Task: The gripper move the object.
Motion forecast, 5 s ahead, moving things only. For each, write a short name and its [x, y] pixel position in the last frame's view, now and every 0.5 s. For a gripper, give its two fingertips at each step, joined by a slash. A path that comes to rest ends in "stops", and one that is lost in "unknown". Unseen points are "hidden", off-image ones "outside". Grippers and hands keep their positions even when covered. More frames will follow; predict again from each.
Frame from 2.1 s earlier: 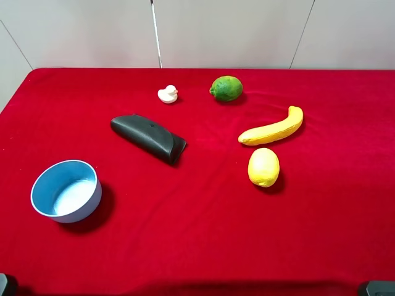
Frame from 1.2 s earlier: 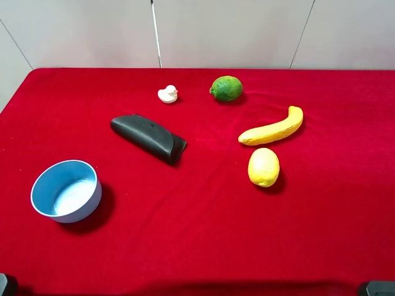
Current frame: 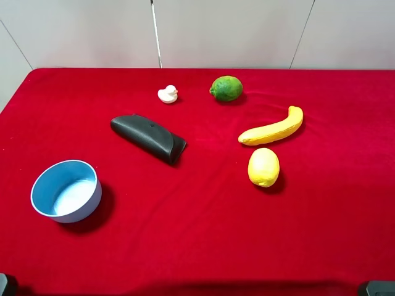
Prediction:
black robot gripper: outside outside outside outside outside outside outside outside [173, 95]/[198, 62] [155, 121]/[177, 90] [149, 138]/[171, 109]

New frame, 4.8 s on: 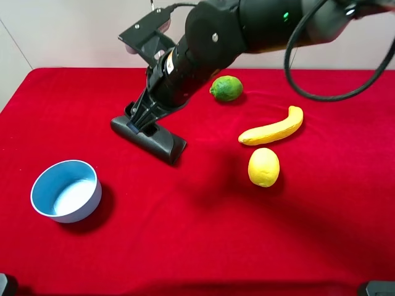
black leather glasses case: [149, 138] [149, 138] [149, 138] [149, 138] [149, 138] [148, 138] [145, 141] [144, 140] [141, 133] [139, 126] [141, 122]
black robot gripper: [149, 132]/[172, 102] [148, 148]/[170, 119] [148, 160]/[170, 131] [150, 165]/[171, 138] [150, 166]/[171, 139] [151, 166]/[170, 140] [155, 158]/[166, 144] [155, 157]/[165, 144] [153, 149]/[163, 136] [151, 141]/[162, 128] [155, 137]/[166, 124]

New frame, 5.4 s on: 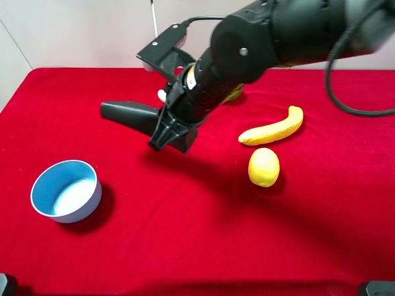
black leather glasses case: [151, 124] [192, 123] [240, 124] [286, 135] [317, 143] [343, 160] [355, 166] [361, 166] [360, 171] [357, 178] [356, 180]
black robot gripper: [167, 139]/[178, 126] [214, 140]/[224, 127] [264, 144]/[276, 132] [305, 156]/[318, 146] [331, 163]/[346, 154] [351, 176]/[366, 171] [360, 180]/[375, 176] [365, 179]/[380, 176] [363, 183]/[379, 180] [360, 189]/[375, 186] [359, 191]/[374, 187]

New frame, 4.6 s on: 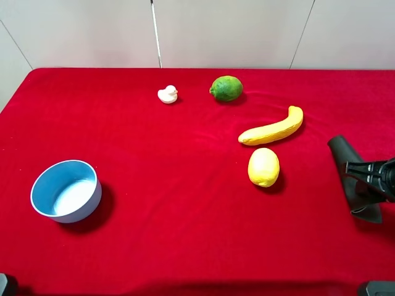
black leather glasses case: [356, 179] [356, 180] [355, 182] [353, 185] [351, 187] [350, 189] stops
black robot gripper: [359, 191]/[375, 187] [359, 191]/[374, 187] [358, 192]/[373, 189] [355, 194]/[371, 191] [353, 197]/[369, 194] [352, 199]/[368, 197] [350, 201]/[366, 200] [336, 204]/[375, 204] [329, 196]/[375, 196] [339, 170]/[389, 171] outside

